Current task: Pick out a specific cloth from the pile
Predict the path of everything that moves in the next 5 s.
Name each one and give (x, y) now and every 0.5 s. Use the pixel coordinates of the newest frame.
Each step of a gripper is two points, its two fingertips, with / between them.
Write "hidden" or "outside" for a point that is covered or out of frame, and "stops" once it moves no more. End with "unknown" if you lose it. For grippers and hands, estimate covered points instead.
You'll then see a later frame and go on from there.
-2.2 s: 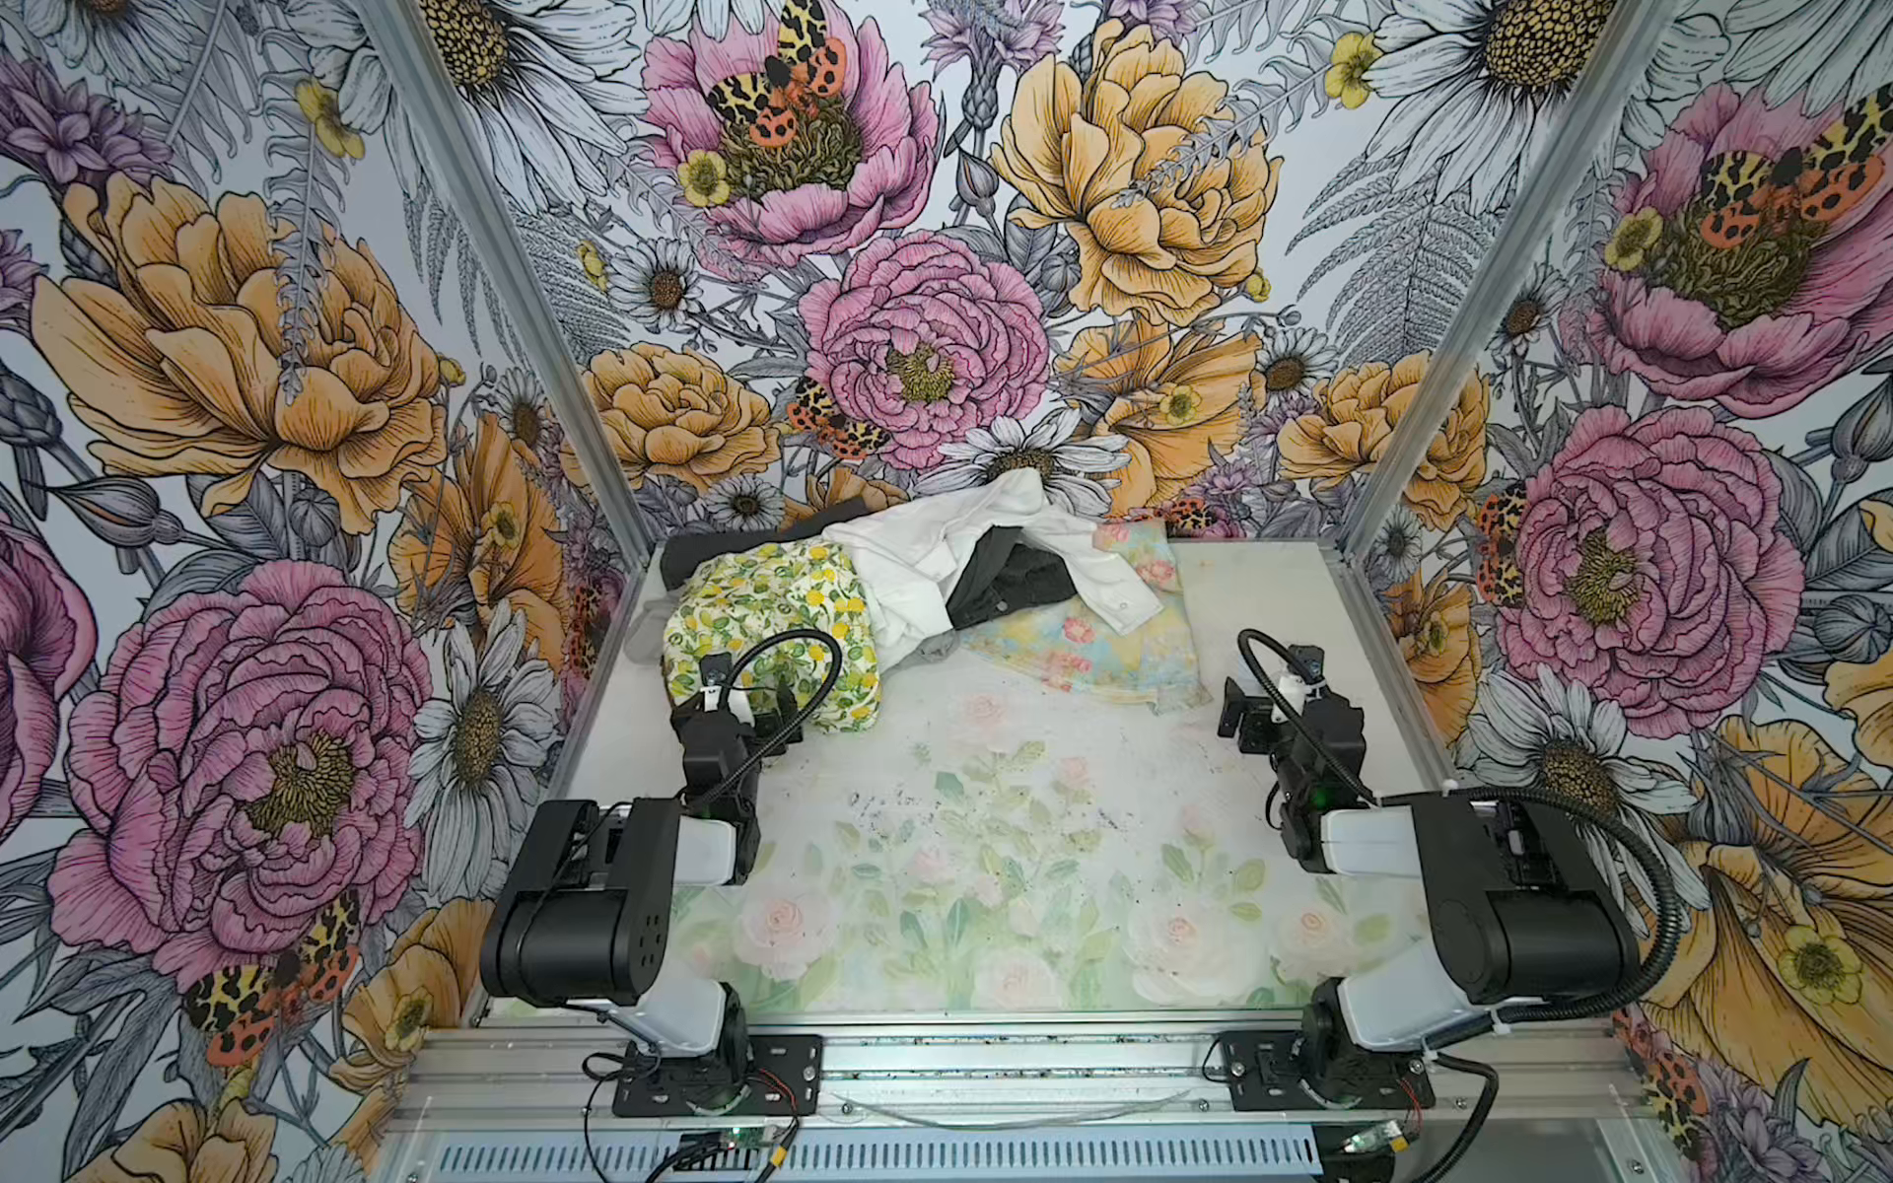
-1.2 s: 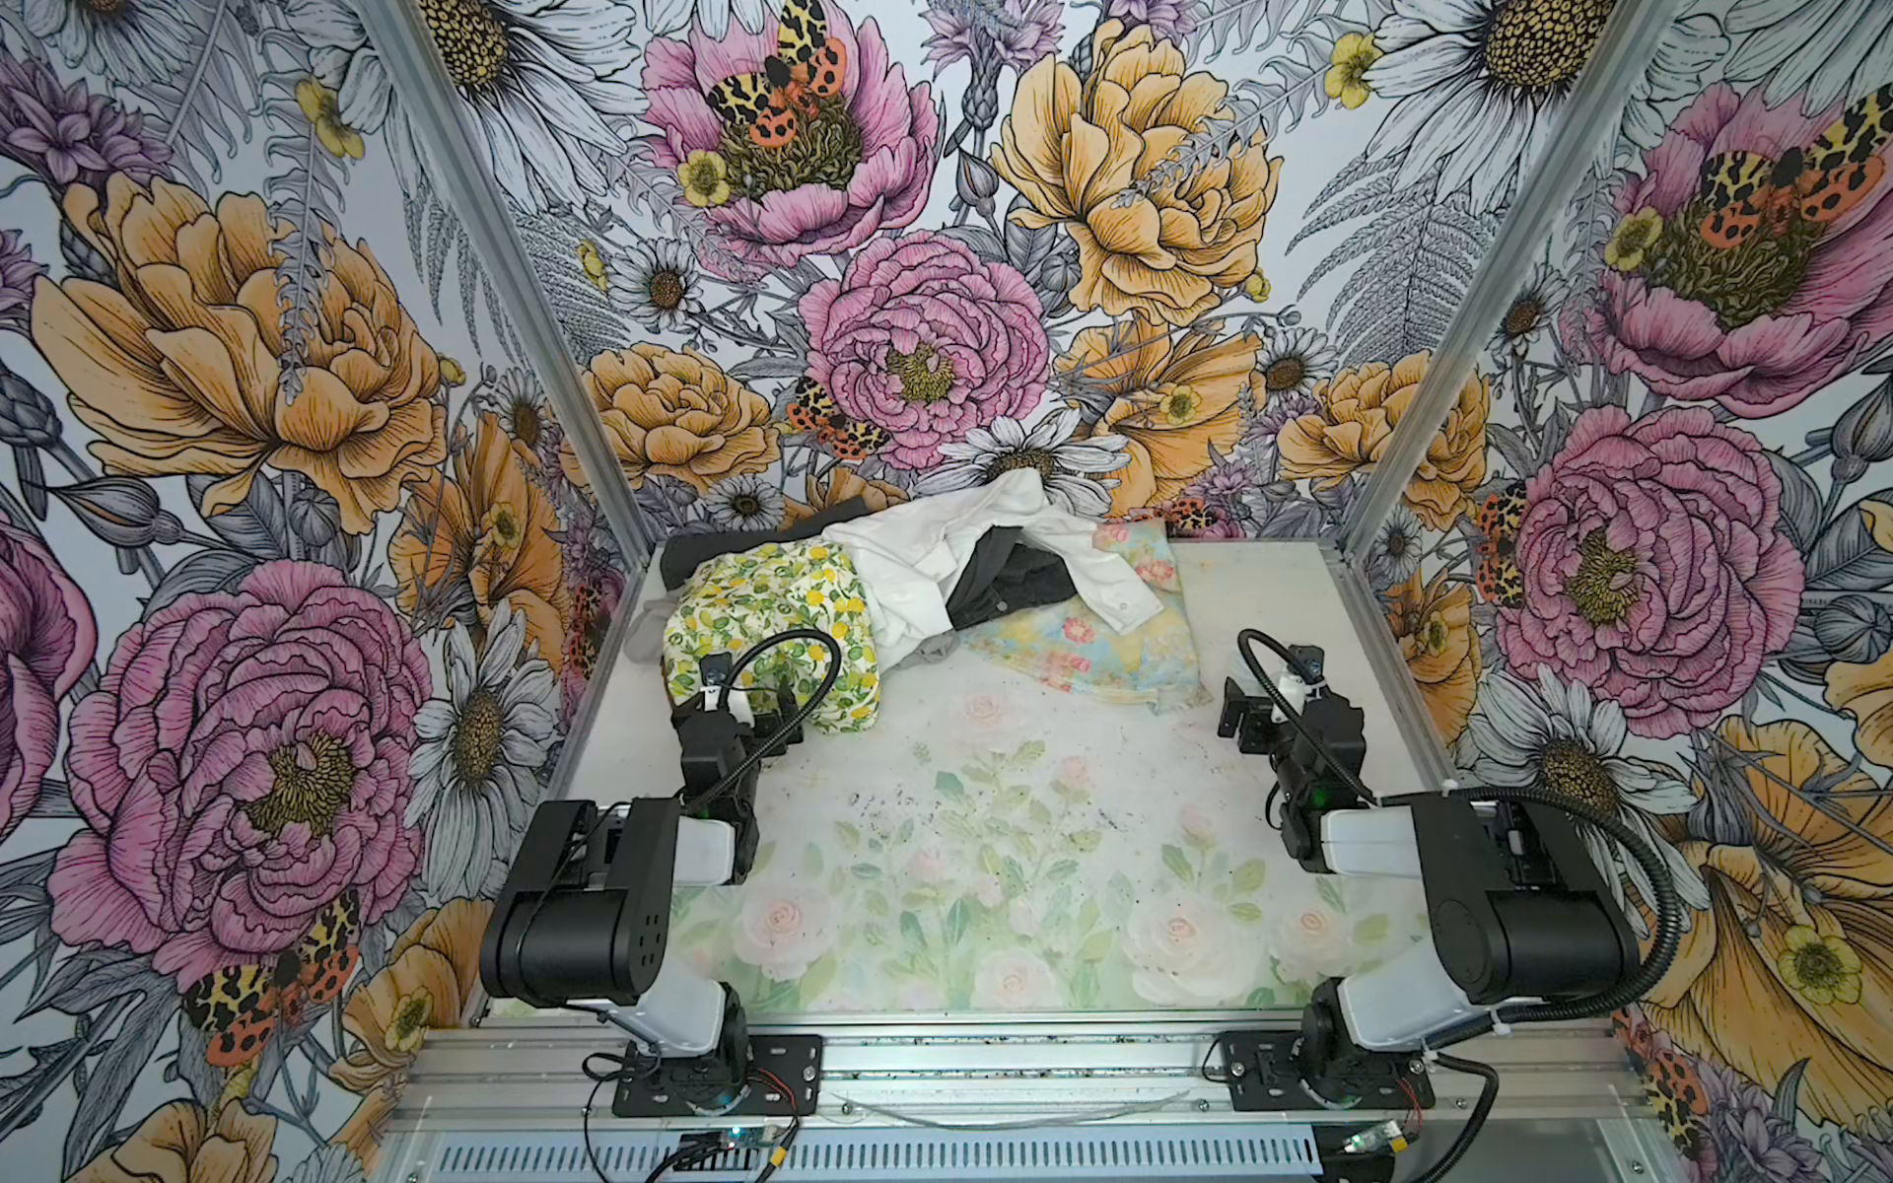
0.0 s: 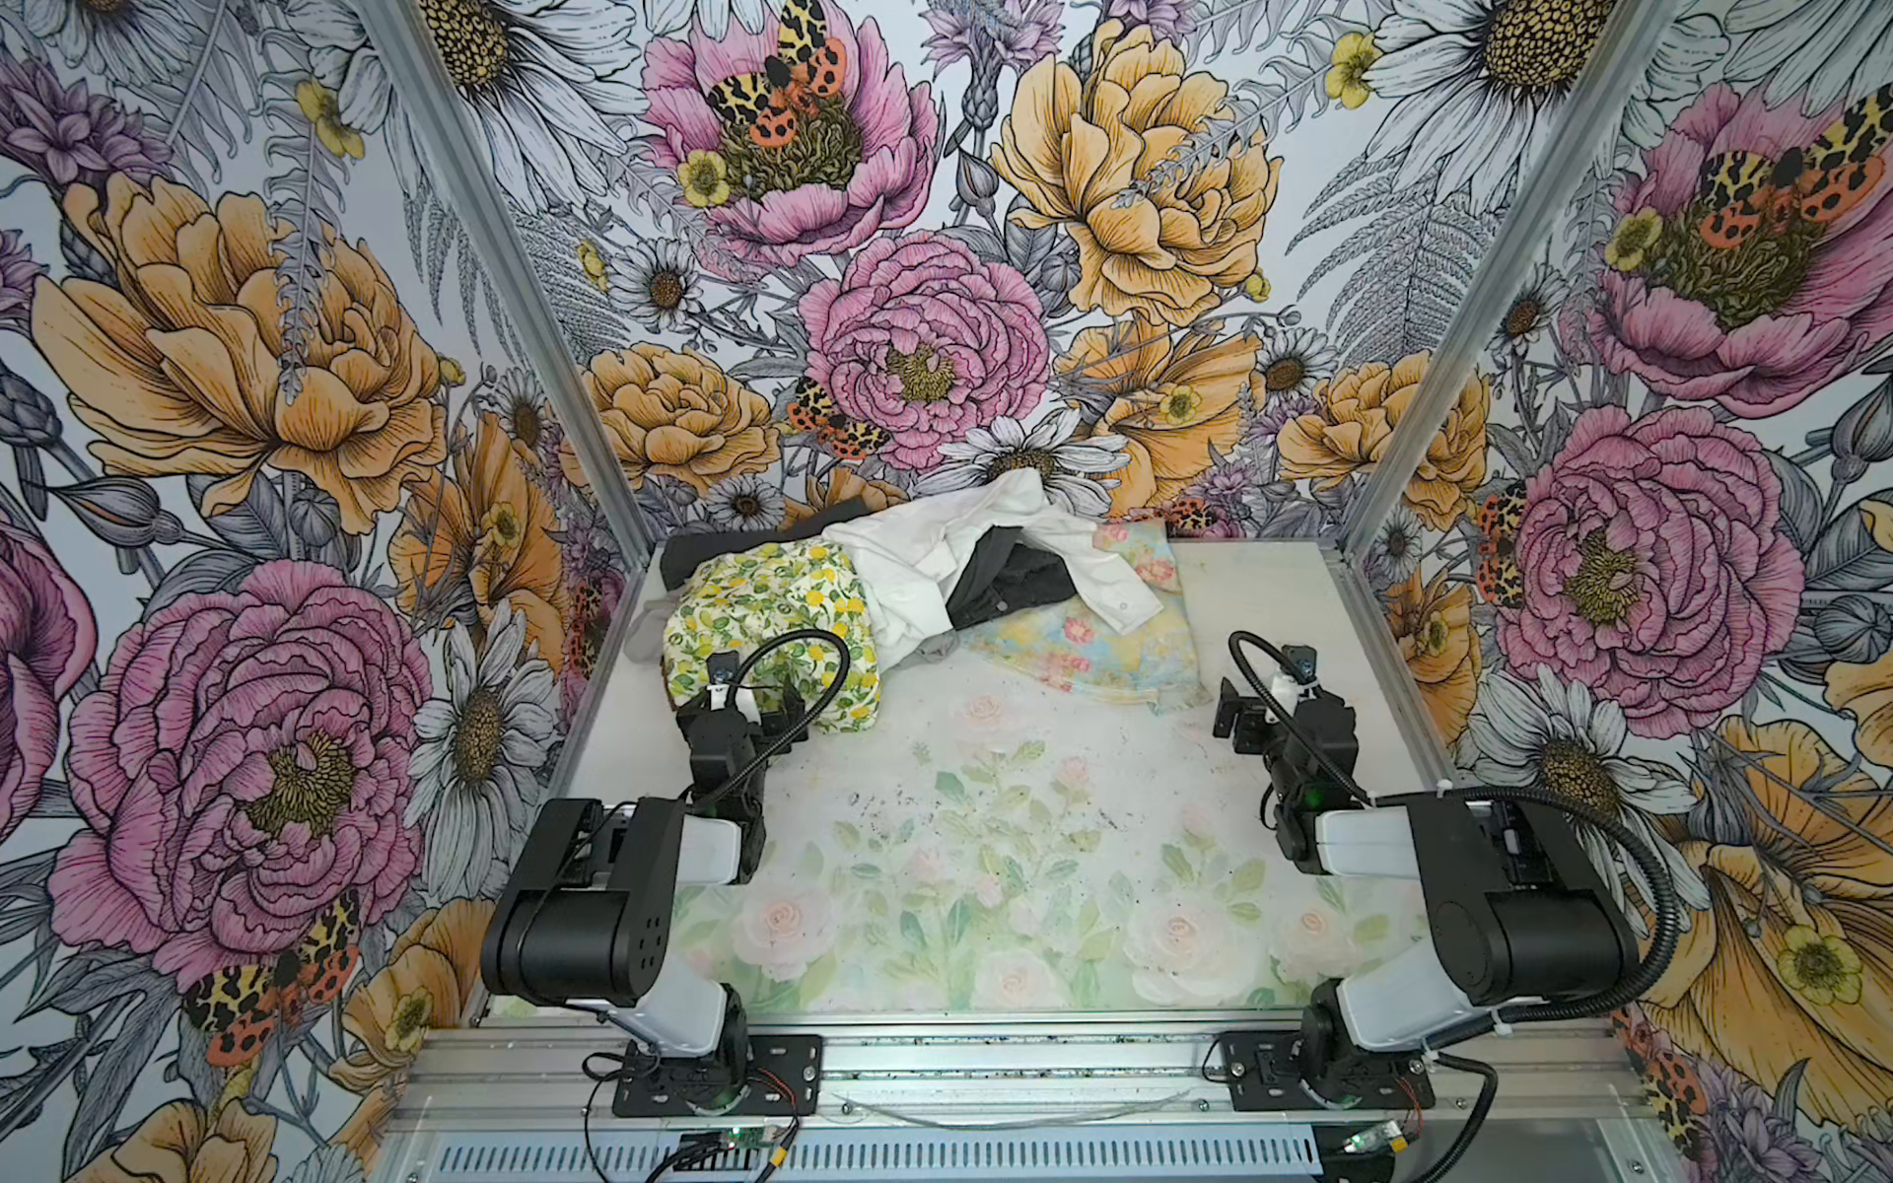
robot's left gripper: (714, 689)/(788, 681) (711, 689)/(786, 680) (708, 691)/(784, 680) (722, 647)/(800, 642) (782, 615)/(860, 615) (850, 597)/(923, 603) (895, 607)/(961, 616) (899, 604)/(961, 608) (922, 593)/(924, 593) (913, 544)/(914, 544) (899, 412)/(901, 412)
robot's right gripper: (1225, 681)/(1300, 686) (1226, 682)/(1302, 686) (1209, 681)/(1287, 680) (1195, 676)/(1276, 668) (1179, 666)/(1259, 653) (1168, 670)/(1243, 654) (1146, 680)/(1215, 657) (1112, 701)/(1171, 666) (1114, 699)/(1174, 666) (1119, 694)/(1181, 663) (1073, 659)/(1135, 629)

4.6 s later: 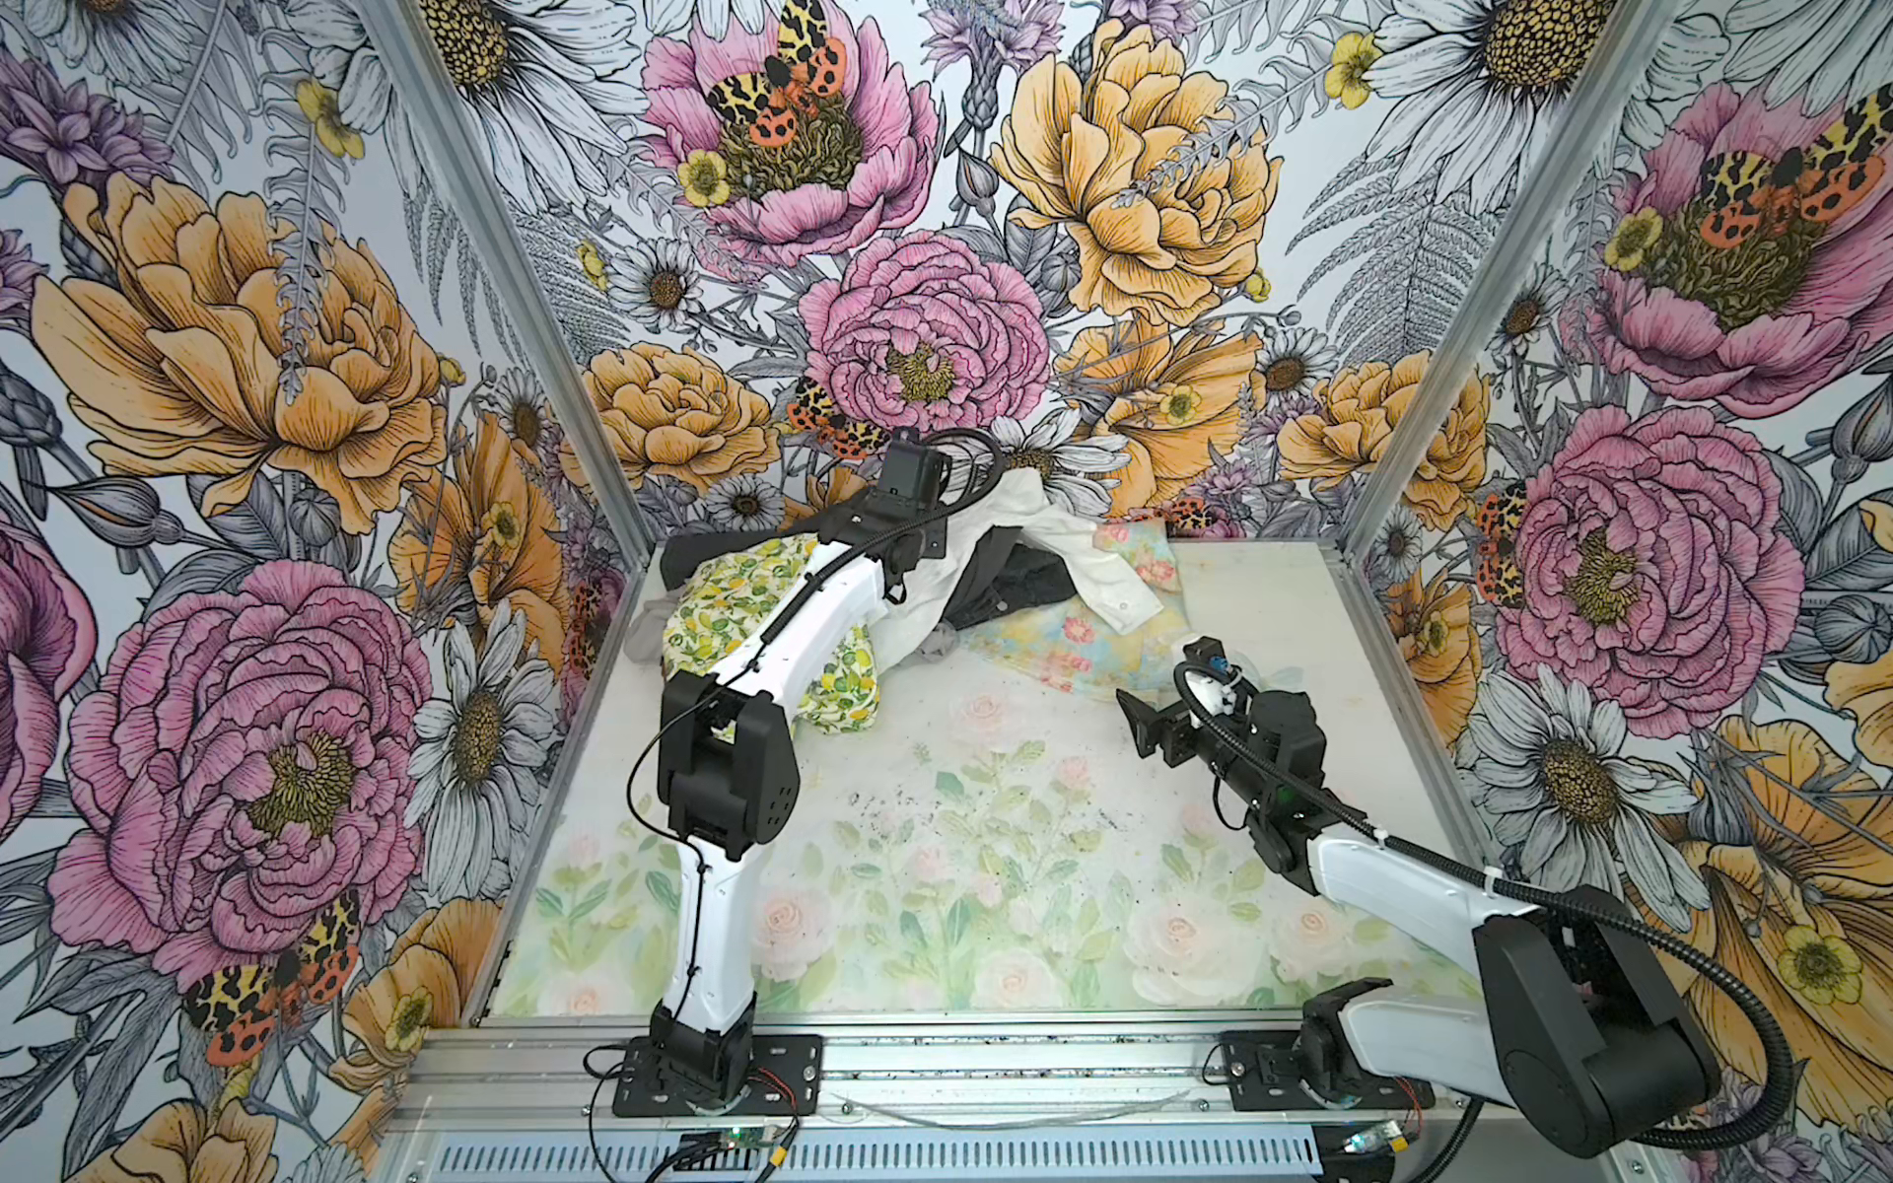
white cloth: (970, 544) (965, 531) (961, 522) (964, 546) (971, 542) (980, 530) (1003, 503) (1070, 473) (1227, 481) (1339, 533) (1344, 633)
robot's left gripper: (905, 519)/(907, 519) (903, 398)/(905, 398) (941, 392)/(943, 393) (936, 458)/(938, 458) (863, 569)/(868, 568) (838, 601)/(897, 595) (853, 635)/(919, 640) (866, 639)/(930, 647) (877, 642)/(941, 651) (897, 648)/(960, 660) (913, 656)/(975, 670)
robot's right gripper: (1118, 692)/(1180, 662) (1047, 638)/(1112, 607) (905, 565)/(968, 539) (906, 487)/(913, 484) (958, 473)/(960, 473) (994, 467)/(996, 469) (1024, 403)/(1026, 406) (1093, 365)/(1096, 367) (1281, 366)/(1283, 370) (1496, 398)/(1499, 402) (1421, 531)/(1425, 535)

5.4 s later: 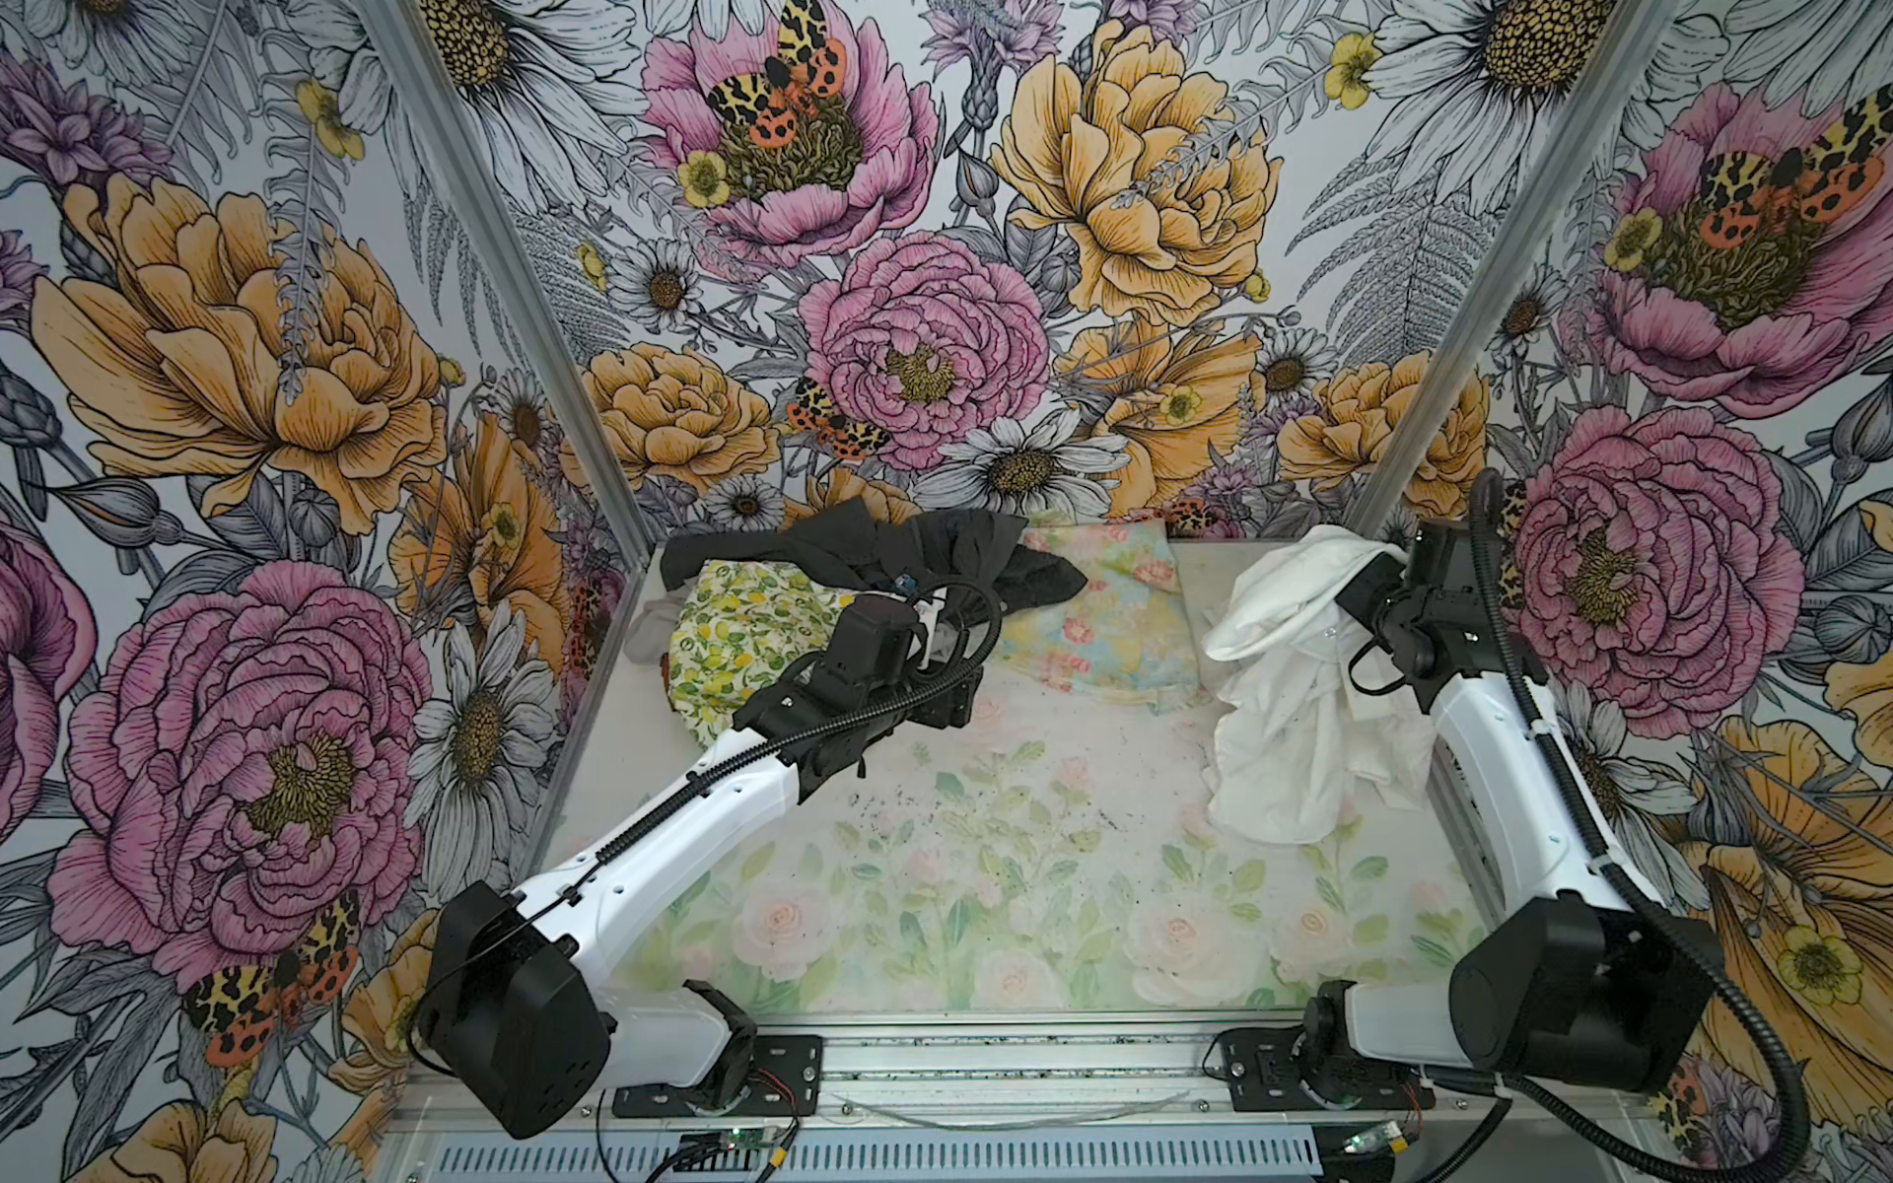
white cloth: (1313, 689) (1299, 711) (1289, 714) (1284, 713) (1287, 719) (1292, 721) (1251, 782) (1216, 838) (1210, 859) (1213, 864) (1246, 864)
robot's left gripper: (918, 658)/(981, 673) (920, 662)/(982, 677) (923, 668)/(984, 683) (923, 668)/(984, 683) (923, 668)/(984, 683) (923, 667)/(984, 683) (927, 668)/(988, 684) (942, 673)/(1003, 689) (1050, 682)/(1108, 699) (1120, 724)/(1172, 742) (1148, 739)/(1199, 757)
robot's right gripper: (1372, 584)/(1375, 587) (1326, 631)/(1332, 634) (1262, 641)/(1325, 669) (1242, 647)/(1297, 658) (1260, 657)/(1266, 657) (1294, 639)/(1301, 641) (1279, 702)/(1286, 704) (1274, 759)/(1281, 763) (1244, 820)/(1250, 824) (1250, 827)/(1255, 831) (1302, 828)/(1307, 833)

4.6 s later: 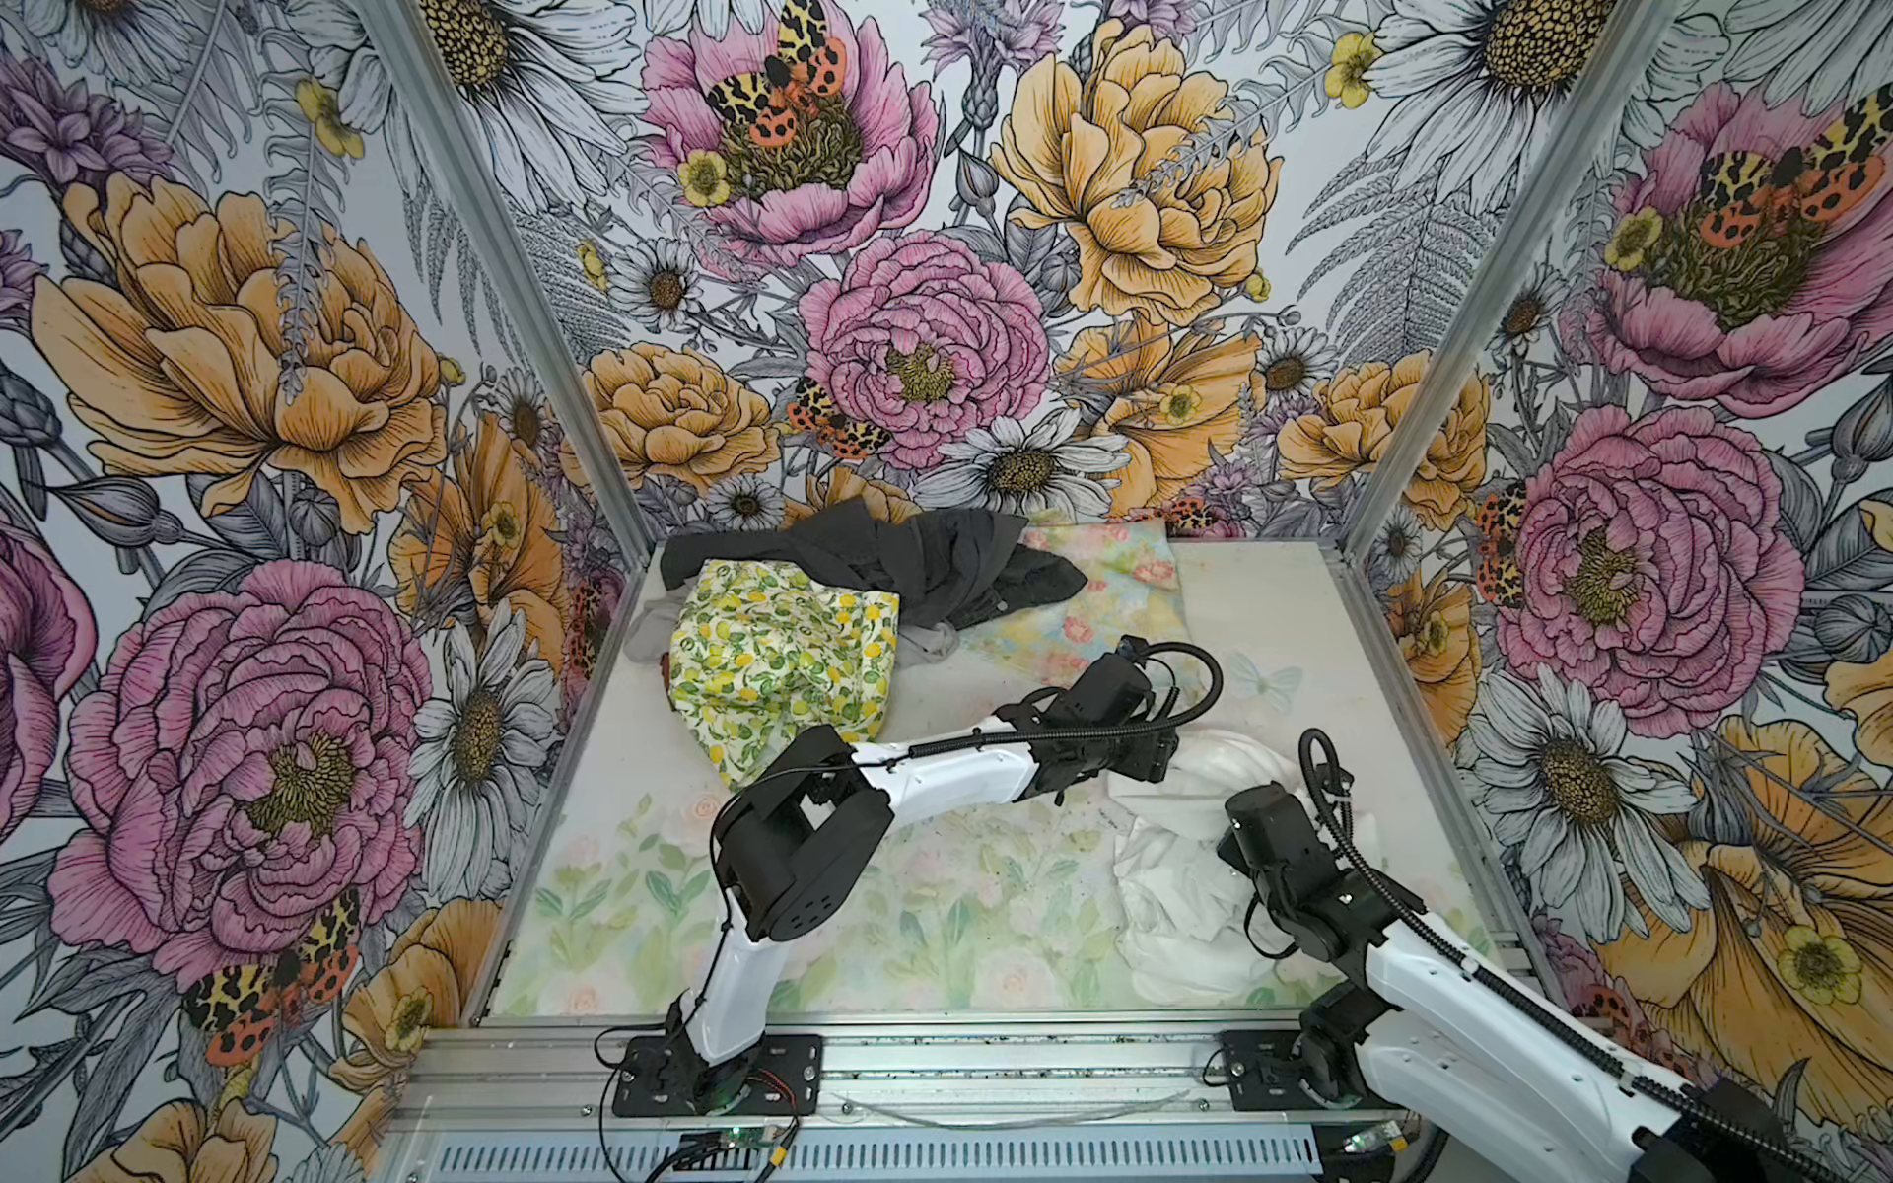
white cloth: (1216, 864) (1253, 863) (1276, 858) (1280, 852) (1287, 849) (1296, 851) (1296, 861) stops
robot's left gripper: (1124, 726)/(1177, 744) (1149, 748)/(1199, 766) (1129, 716)/(1180, 730) (1087, 699)/(1137, 709) (1058, 687)/(1110, 695) (1031, 699)/(1084, 706) (998, 704)/(1051, 708) (977, 684)/(1031, 687) (965, 698)/(1019, 700) (958, 686)/(1019, 687) (761, 610)/(843, 594)
robot's right gripper: (1255, 825)/(1261, 829) (1315, 829)/(1320, 835) (1333, 838)/(1338, 844) (1310, 777)/(1357, 830) (1346, 744)/(1408, 805) (1243, 685)/(1312, 695) (1226, 741)/(1243, 736) (1269, 713)/(1272, 713) (1230, 828)/(1234, 828) (1206, 761)/(1264, 779) (1260, 662)/(1347, 686)

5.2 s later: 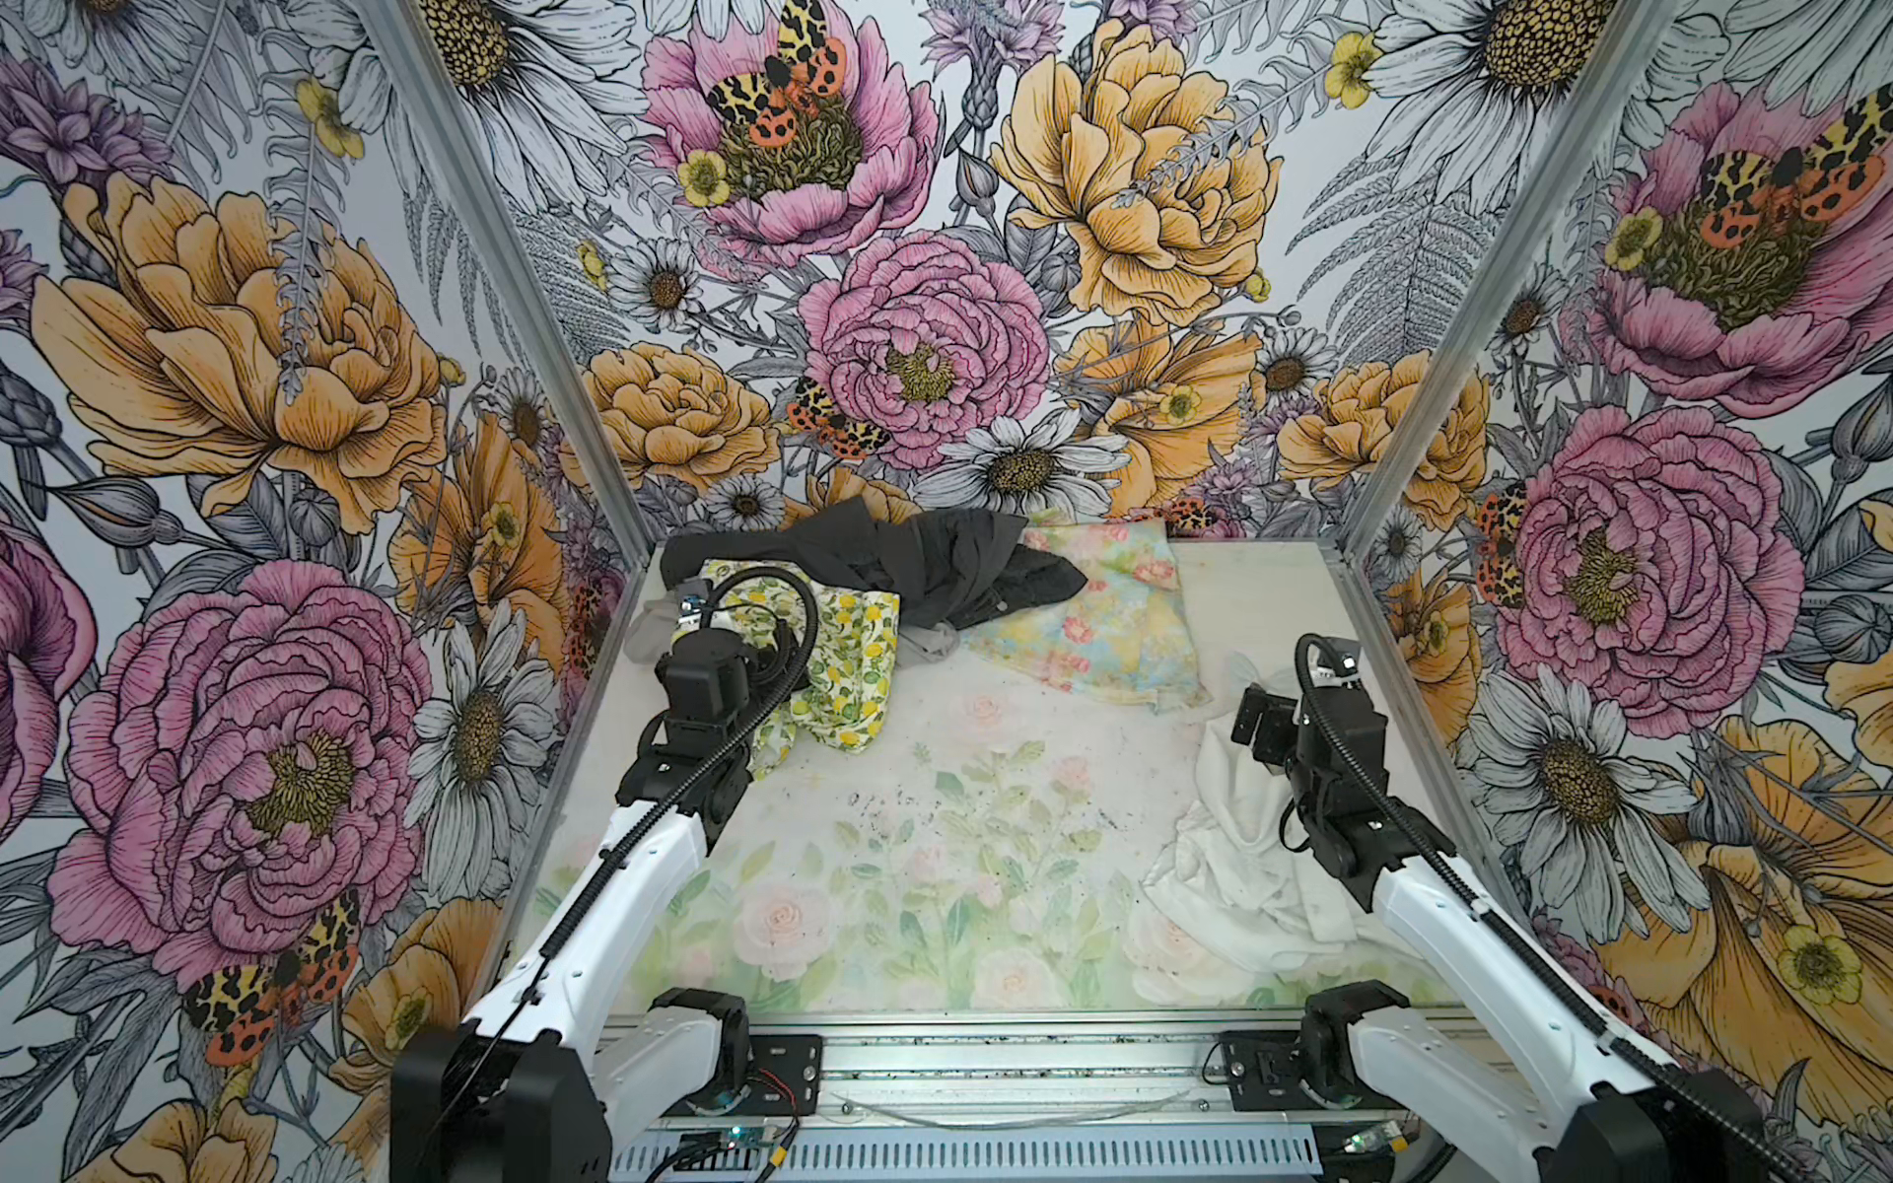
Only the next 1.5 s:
robot's left gripper: (705, 648)/(787, 629) (712, 697)/(787, 687) stops

